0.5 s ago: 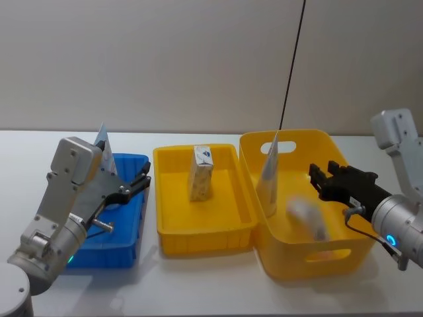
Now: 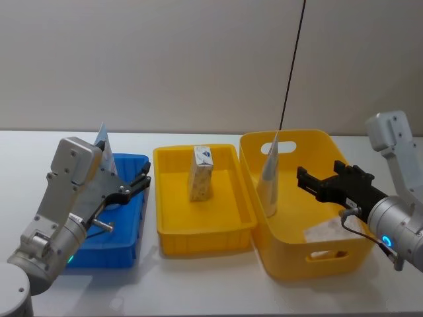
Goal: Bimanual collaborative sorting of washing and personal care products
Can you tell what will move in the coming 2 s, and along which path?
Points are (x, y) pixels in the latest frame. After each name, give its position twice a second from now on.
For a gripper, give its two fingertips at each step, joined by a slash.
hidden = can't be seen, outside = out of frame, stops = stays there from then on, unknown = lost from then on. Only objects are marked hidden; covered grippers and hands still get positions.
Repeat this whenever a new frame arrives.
white rectangular carton: (334, 234) (331, 237) (329, 241) stops
robot's right gripper: (301, 170)/(336, 163) (291, 163)/(333, 152) (262, 153)/(303, 136) (235, 155)/(275, 134) (228, 156)/(268, 134)

